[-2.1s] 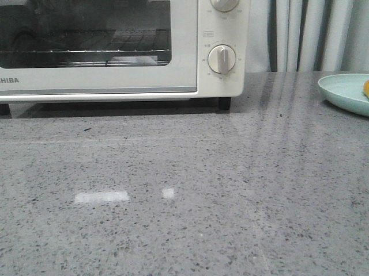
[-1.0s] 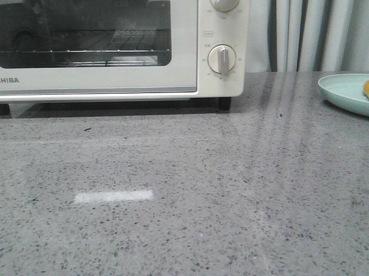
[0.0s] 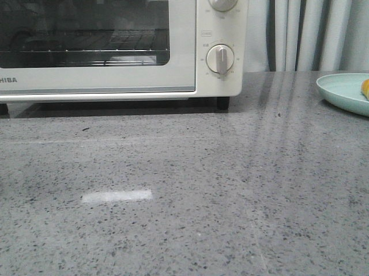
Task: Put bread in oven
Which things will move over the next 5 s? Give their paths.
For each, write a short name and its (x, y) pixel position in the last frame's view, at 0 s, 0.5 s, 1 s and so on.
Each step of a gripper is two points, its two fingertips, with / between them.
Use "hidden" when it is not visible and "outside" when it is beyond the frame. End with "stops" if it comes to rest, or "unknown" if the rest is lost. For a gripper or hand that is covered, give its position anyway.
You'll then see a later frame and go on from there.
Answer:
oven door with glass window: (97, 45) (97, 45) (97, 45) (97, 60) (97, 94) (95, 122) stops
golden croissant: (367, 89) (367, 89) (367, 89) (367, 89) (367, 89) (367, 89) (367, 89) (366, 82) (363, 64) hidden (49, 1)
left gripper: outside outside outside outside (28, 103)/(24, 123) (14, 152)/(3, 168) outside outside outside outside outside

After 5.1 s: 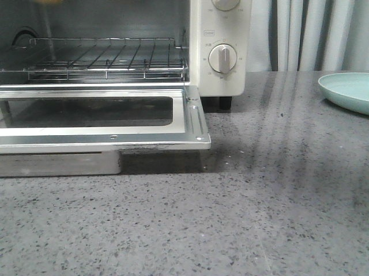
golden croissant: (49, 1) (66, 20) (82, 32) (86, 32) (76, 42) stops
right gripper: outside (50, 9)/(92, 38) (65, 32)/(108, 48) (64, 49)/(128, 33) (41, 20)/(111, 11) outside outside outside outside outside outside

